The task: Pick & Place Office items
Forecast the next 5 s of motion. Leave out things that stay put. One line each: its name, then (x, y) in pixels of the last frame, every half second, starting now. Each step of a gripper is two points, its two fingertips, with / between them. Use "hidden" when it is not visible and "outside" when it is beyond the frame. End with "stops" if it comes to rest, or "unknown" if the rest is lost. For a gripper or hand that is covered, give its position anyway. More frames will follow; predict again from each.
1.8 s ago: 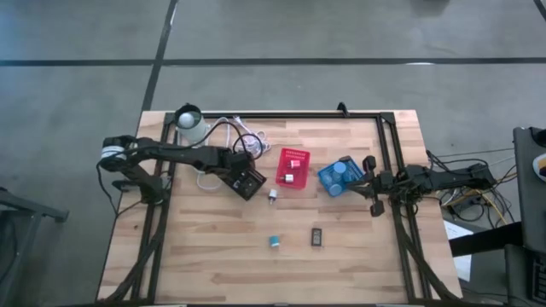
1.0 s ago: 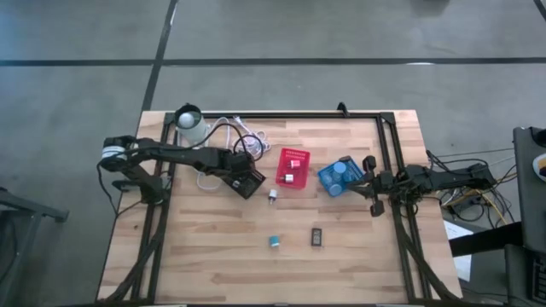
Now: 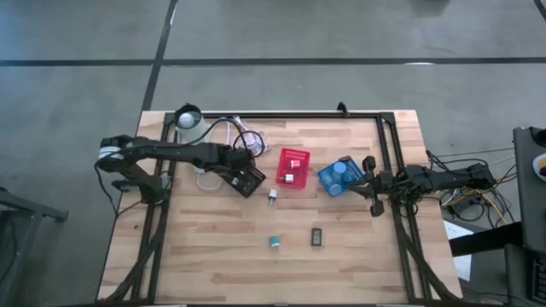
robot's left gripper: (236, 167)/(248, 179) (235, 169)/(246, 180) (236, 167)/(249, 181) (235, 161)/(247, 177) (234, 163)/(237, 175) (217, 183)/(217, 184) (222, 191)/(222, 191) (212, 180)/(212, 180) (213, 177)/(213, 178) (214, 179)/(214, 179) (231, 188)/(231, 189)

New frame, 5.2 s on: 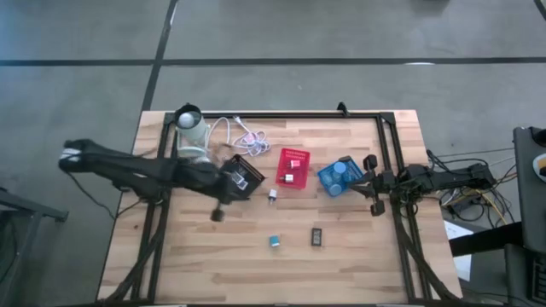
blue and white charger: (274, 241) (274, 241) hidden hidden hidden hidden hidden (235, 210) (217, 188) (208, 175) (209, 174)
robot's left gripper: (248, 195)/(248, 196) (284, 225)/(277, 236) (283, 231)/(270, 240) (285, 236)/(272, 243) (284, 240)/(272, 244) (280, 244)/(273, 246) (268, 231)/(262, 236) (228, 187)/(226, 196) (210, 171)/(210, 179) stops

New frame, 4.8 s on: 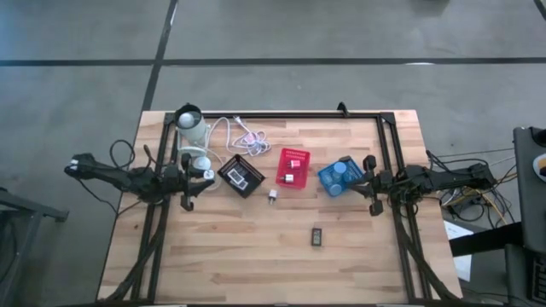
blue and white charger: (209, 175) (209, 174) (244, 165) (278, 156) hidden hidden hidden (295, 171) stops
robot's left gripper: (213, 173)/(214, 181) (214, 173)/(214, 180) (218, 153)/(222, 161) (277, 150)/(279, 158) (298, 160)/(299, 168) (295, 165)/(295, 172) (294, 167)/(294, 174) (292, 166)/(294, 178) (292, 161)/(293, 175) (265, 150)/(266, 158) (229, 151)/(229, 151)

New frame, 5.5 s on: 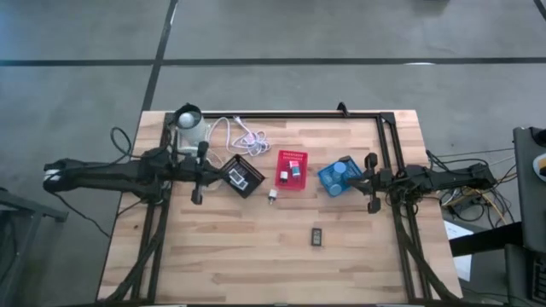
robot's left gripper: (225, 170)/(225, 171) (219, 168)/(219, 169) (220, 172)/(220, 172) (220, 172)/(220, 172) (222, 173)/(222, 173) (219, 163)/(219, 163) stops
robot's right gripper: (345, 181)/(345, 180) (345, 182)/(345, 180) (345, 182)/(345, 180) (345, 182)/(345, 180) (345, 182)/(345, 180) (345, 182)/(345, 180) (348, 165)/(348, 164) (347, 169)/(347, 168) (344, 171)/(344, 170) (331, 171)/(331, 169) (322, 178)/(322, 172)

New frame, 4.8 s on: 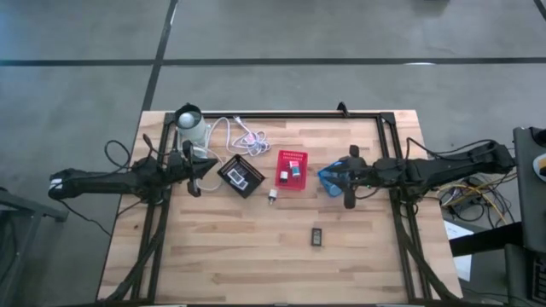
robot's right gripper: (322, 177)/(323, 170) (322, 188)/(321, 183) (322, 188)/(322, 182) (321, 189)/(321, 179) (317, 190)/(318, 179) (312, 219)/(310, 206) (319, 242)/(318, 229) (316, 252)/(313, 236) (317, 247)/(317, 226) stops

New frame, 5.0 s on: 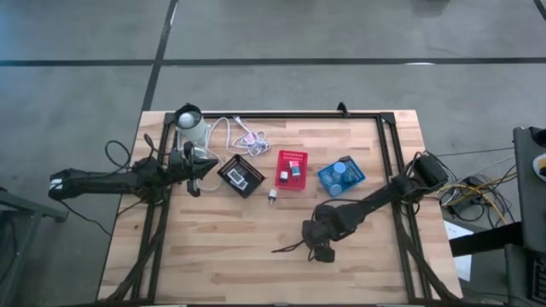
black digital thermometer: hidden hidden hidden hidden hidden (305, 243) (317, 231) (327, 223) (336, 218) (343, 211) (344, 206)
robot's right gripper: (316, 247)/(317, 227) (316, 245)/(317, 229) (316, 247)/(315, 231) (306, 251)/(303, 234) (306, 256)/(302, 239) (304, 258)/(297, 240) (319, 241)/(313, 223) (328, 234)/(322, 218) (337, 228)/(330, 210) (344, 220)/(338, 203) (345, 215)/(339, 199)

